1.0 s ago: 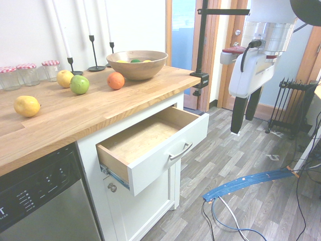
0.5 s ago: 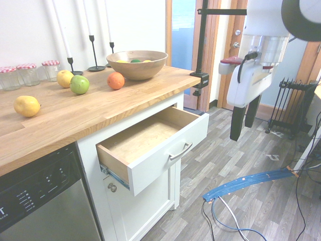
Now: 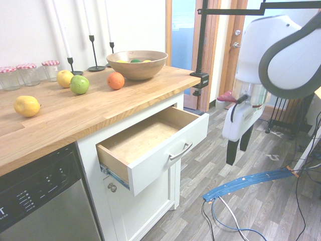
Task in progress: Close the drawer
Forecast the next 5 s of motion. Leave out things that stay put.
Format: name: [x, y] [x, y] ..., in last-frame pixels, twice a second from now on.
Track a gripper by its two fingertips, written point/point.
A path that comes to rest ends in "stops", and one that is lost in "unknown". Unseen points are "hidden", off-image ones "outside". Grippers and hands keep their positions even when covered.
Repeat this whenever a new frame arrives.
white wooden drawer: [153, 146] [153, 146] [153, 146] [153, 146] [153, 146] [153, 146] [153, 146] [153, 146] [150, 144] [146, 142] [143, 141]
robot gripper: [230, 164]/[243, 150] [220, 179]/[232, 165] [207, 182]/[220, 168] [204, 183]/[216, 169] [204, 179]/[213, 170] [202, 175]/[209, 169] [201, 171]/[205, 168] [193, 167]/[195, 165] [179, 162]/[181, 161] [173, 155]/[176, 154] [168, 152]/[171, 151]

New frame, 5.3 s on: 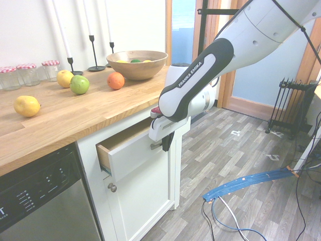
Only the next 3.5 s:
white wooden drawer: [141, 140] [138, 138] [136, 138] stops
robot gripper: [165, 151]/[168, 150] [159, 149]/[162, 148] [156, 147]/[159, 146] [155, 148]/[158, 147] [154, 150]/[157, 149] [156, 151]/[158, 150] [172, 150]/[175, 149] [202, 151]/[208, 146]

